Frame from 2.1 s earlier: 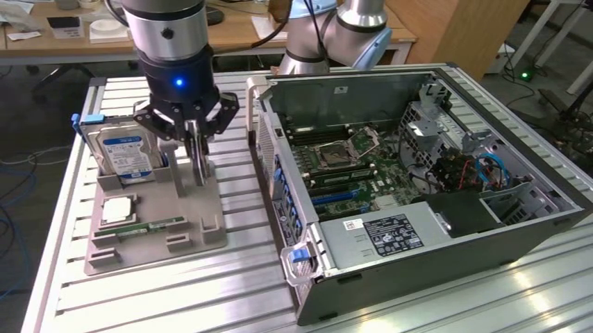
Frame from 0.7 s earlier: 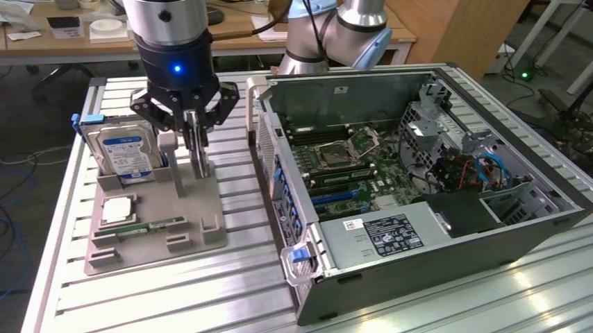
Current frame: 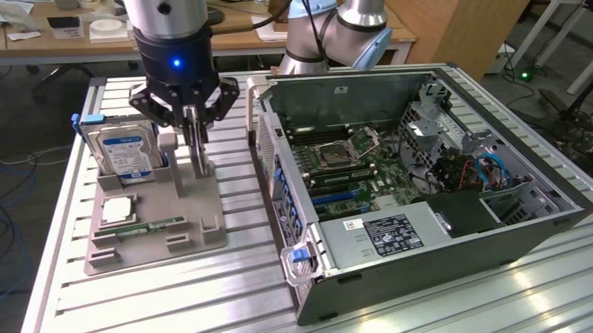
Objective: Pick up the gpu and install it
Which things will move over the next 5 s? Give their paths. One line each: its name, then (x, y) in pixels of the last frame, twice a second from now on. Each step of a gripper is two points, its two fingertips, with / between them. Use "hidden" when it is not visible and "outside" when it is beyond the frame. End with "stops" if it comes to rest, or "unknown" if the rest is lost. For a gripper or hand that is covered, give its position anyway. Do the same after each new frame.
graphics card: (195, 141) (195, 138) (195, 134) (194, 131) (194, 128) (194, 125) (194, 121) (193, 117) (193, 113) (193, 108) (193, 103)
gripper: (204, 139)/(191, 141) (203, 137)/(190, 138) (203, 134)/(190, 135) (203, 131)/(190, 133) (203, 128)/(189, 130) (203, 125)/(189, 126) (203, 121)/(189, 122) (202, 118)/(189, 119) (202, 114)/(188, 115) (202, 110)/(188, 111) (202, 105)/(187, 107)

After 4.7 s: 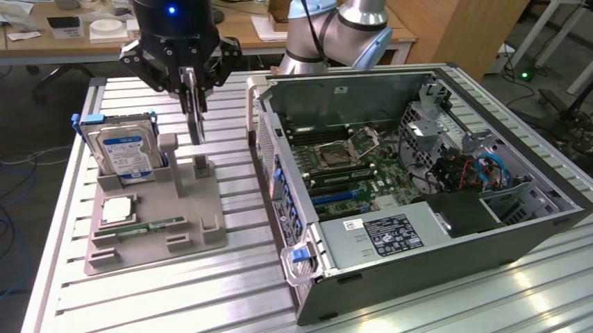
graphics card: (193, 105) (192, 102) (192, 98) (192, 96) (192, 96) (192, 97) (192, 98) (195, 98) (197, 97) (201, 97) (205, 96)
gripper: (202, 108)/(188, 109) (201, 103)/(187, 105) (201, 99)/(186, 100) (201, 101)/(186, 102) (201, 102)/(187, 103) (201, 101)/(187, 103) (202, 101)/(187, 103) (203, 101)/(189, 103) (206, 101)/(191, 102) (209, 101)/(195, 102) (213, 100)/(199, 102)

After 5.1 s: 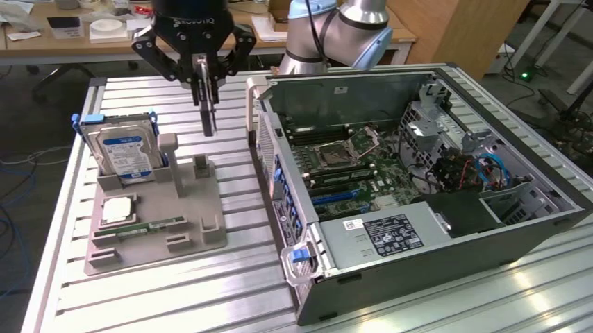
graphics card: (206, 96) (208, 96) (211, 95) (216, 95) (221, 94) (224, 94) (228, 94) (231, 94) (235, 93) (240, 93) (244, 93)
gripper: (214, 100)/(199, 102) (216, 100)/(202, 101) (219, 100)/(205, 101) (222, 100)/(208, 101) (227, 99)/(213, 101) (232, 99)/(218, 100) (235, 99)/(221, 100) (238, 99)/(224, 100) (241, 98)/(228, 99) (245, 98)/(232, 99) (249, 98)/(236, 99)

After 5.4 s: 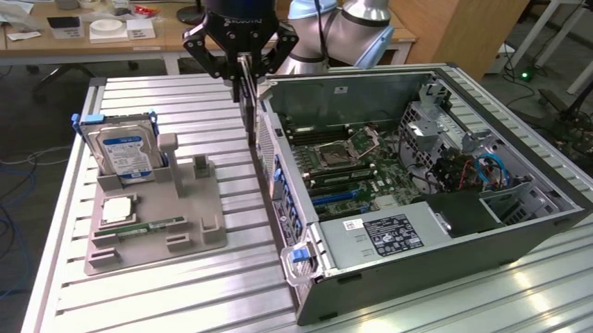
graphics card: (246, 93) (249, 93) (252, 93) (255, 93) (258, 92) (261, 92) (264, 92) (266, 92) (269, 92) (272, 92) (275, 92)
gripper: (251, 97)/(238, 99) (254, 97)/(241, 98) (256, 97)/(243, 98) (259, 97)/(246, 98) (261, 97)/(248, 98) (264, 96)/(251, 98) (266, 96)/(253, 97) (269, 96)/(256, 97) (271, 96)/(259, 97) (274, 96)/(261, 97) (277, 95)/(264, 97)

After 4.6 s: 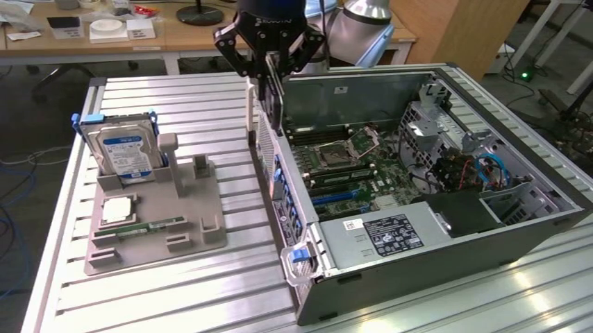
graphics card: (272, 92) (276, 91) (278, 91) (281, 91) (284, 91) (286, 91) (289, 91) (291, 91) (294, 91) stops
gripper: (275, 96)/(262, 97) (277, 95)/(265, 97) (280, 95)/(267, 96) (282, 95)/(270, 96) (285, 95)/(272, 96) (287, 95)/(274, 96) (289, 94)/(277, 96) (291, 94)/(279, 95) (293, 94)/(281, 95) (296, 94)/(283, 95) (298, 94)/(286, 95)

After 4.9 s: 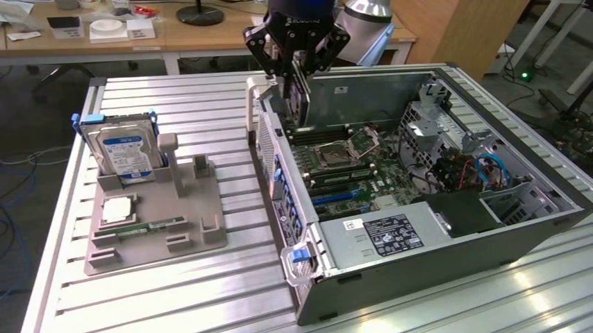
graphics card: (298, 91) (301, 91) (303, 91) (305, 91) (307, 91) (309, 91) (311, 91) (313, 91) (316, 91) (318, 91) (321, 91)
gripper: (298, 94)/(285, 95) (300, 94)/(288, 95) (302, 93)/(290, 94) (304, 93)/(292, 94) (306, 93)/(293, 94) (307, 93)/(295, 94) (309, 93)/(297, 94) (311, 93)/(299, 94) (314, 92)/(302, 93) stops

